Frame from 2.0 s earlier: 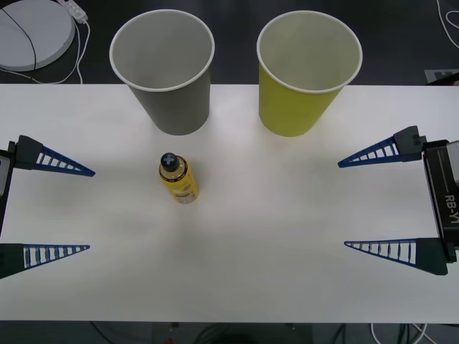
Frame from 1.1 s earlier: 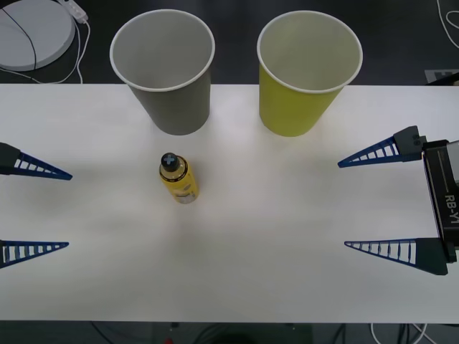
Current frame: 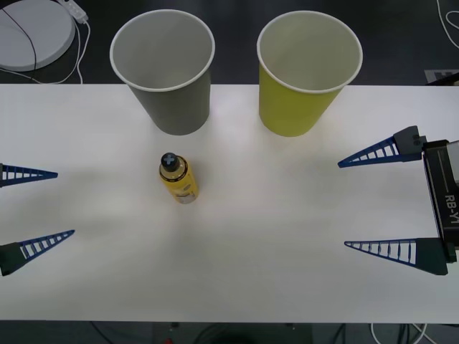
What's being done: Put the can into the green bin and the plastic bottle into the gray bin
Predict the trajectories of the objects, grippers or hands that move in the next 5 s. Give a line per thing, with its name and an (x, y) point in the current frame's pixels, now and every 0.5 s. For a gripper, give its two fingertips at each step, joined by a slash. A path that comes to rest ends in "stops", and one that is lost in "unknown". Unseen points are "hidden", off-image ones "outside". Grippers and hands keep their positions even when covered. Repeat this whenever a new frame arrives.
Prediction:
robot's left gripper: (73, 231)/(58, 178) (96, 233)/(78, 185) (125, 226)/(104, 182) (145, 218)/(121, 176) (160, 207)/(134, 168) (176, 199)/(150, 162) (189, 196)/(162, 159) (194, 189)/(168, 153) (203, 186)/(178, 150) (207, 187)/(181, 151) (196, 176)/(188, 164)

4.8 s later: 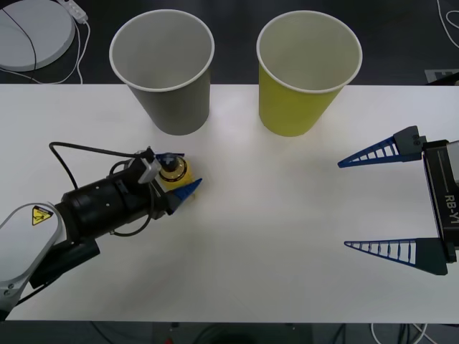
yellow plastic bottle with black cap: (179, 179) (179, 177) (176, 174) (164, 168) (153, 163) (123, 156) (92, 145) (61, 132) (35, 101) (30, 70) (30, 42)
robot's left gripper: (200, 180)/(185, 159) (195, 174)/(189, 165) (193, 171)/(186, 161) (183, 164)/(176, 155) (172, 158)/(163, 149) (144, 152)/(135, 143) (121, 142)/(112, 133) (86, 130)/(77, 119) (63, 99)/(54, 88) (61, 69)/(51, 58) (62, 40)/(52, 28)

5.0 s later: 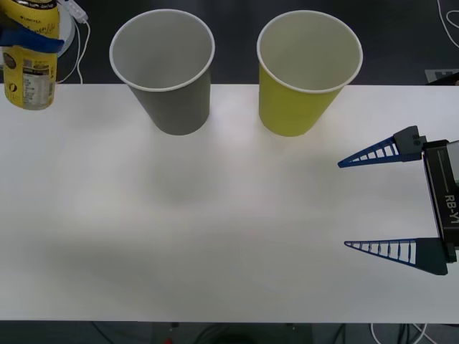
yellow plastic bottle with black cap: (30, 42) (46, 17) (64, 7) (86, 0) (119, 0) (148, 0) (156, 5) (166, 40) (176, 71) (179, 76) (180, 77)
robot's left gripper: (62, 40)/(52, 28) (76, 11)/outside outside outside outside outside outside (190, 7)/outside (191, 6)/outside (183, 11)/outside (164, 27)/outside

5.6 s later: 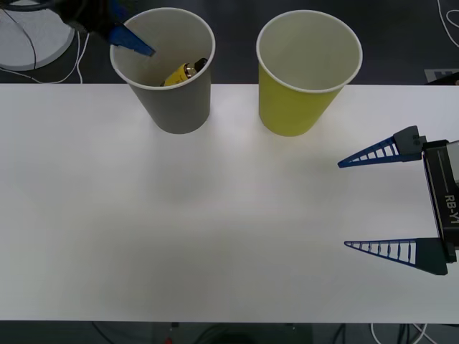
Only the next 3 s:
robot's left gripper: (150, 55)/(125, 20) (142, 92)/(121, 53) (129, 132)/(117, 86) (123, 173)/(118, 118) (119, 204)/(122, 145) (109, 229)/(115, 165) (108, 238)/(115, 172)

